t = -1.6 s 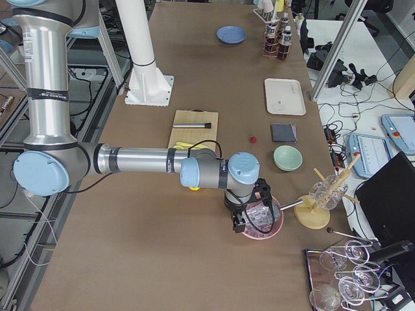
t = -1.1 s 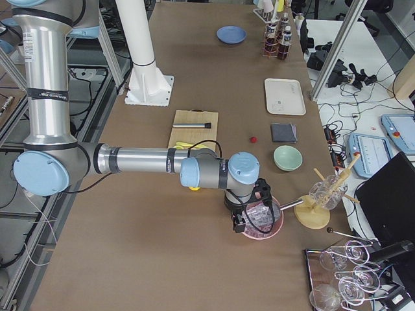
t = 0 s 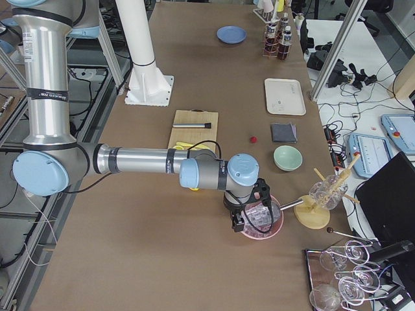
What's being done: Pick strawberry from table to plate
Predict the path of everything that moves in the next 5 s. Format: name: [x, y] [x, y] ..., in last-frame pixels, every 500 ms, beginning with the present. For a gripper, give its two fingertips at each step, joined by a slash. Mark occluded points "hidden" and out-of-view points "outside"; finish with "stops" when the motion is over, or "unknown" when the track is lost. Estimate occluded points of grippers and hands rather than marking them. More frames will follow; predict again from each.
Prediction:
blue plate: [231, 34] [231, 34] [231, 34] [231, 34] [231, 34] [231, 34] [232, 37] [234, 45] [235, 53] [236, 67] [235, 84]
robot's left gripper: outside outside outside [243, 7]/[241, 12] [239, 20]/[238, 24] [236, 27]/[234, 31] [234, 31]/[233, 32] [237, 30]/[237, 31] [236, 39]/[236, 39] [233, 64]/[233, 65] [233, 76]/[233, 76]
robot's right gripper: [229, 204]/[235, 226] [231, 200]/[237, 223] [236, 182]/[245, 204] [240, 161]/[247, 180] [240, 148]/[245, 165] [239, 145]/[243, 162] [240, 145]/[245, 161] [241, 145]/[246, 162] [241, 145]/[245, 162] [241, 143]/[246, 160] [241, 142]/[245, 158]

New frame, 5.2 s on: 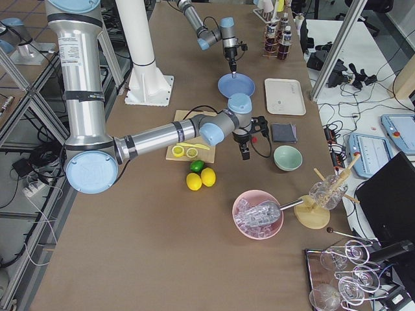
red strawberry: [254, 139] [254, 139] [254, 139] [254, 139] hidden hidden hidden hidden hidden hidden [235, 89]
robot's left gripper: [234, 78]/[234, 78] [235, 75]/[236, 76] [238, 49]/[239, 51] [237, 26]/[236, 28] [236, 22]/[235, 24] [237, 22]/[235, 24] [237, 21]/[235, 24] [237, 21]/[235, 24] [236, 20]/[235, 23] [235, 19]/[234, 21] [233, 16]/[232, 18]
robot's right gripper: [241, 142]/[245, 158] [241, 140]/[246, 156] [244, 132]/[247, 147] [248, 129]/[250, 142] [250, 130]/[251, 142] [252, 132]/[254, 143] [252, 135]/[253, 144] [253, 137]/[253, 141] [252, 117]/[251, 122] [240, 93]/[239, 97] [234, 89]/[233, 93]

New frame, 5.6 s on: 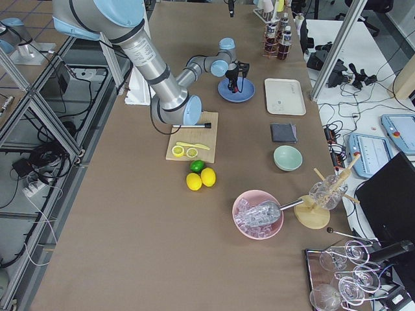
robot's left gripper: [233, 15]/[231, 17] [233, 15]/[232, 17] [233, 15]/[232, 18] [233, 8]/[232, 12] outside outside outside outside stops
robot's right gripper: [235, 89]/[234, 93] [235, 90]/[234, 94] [238, 83]/[235, 93] [248, 86]/[247, 97] [254, 102]/[255, 114] [254, 134]/[258, 149] [244, 173]/[246, 192] [234, 198]/[233, 219] stops

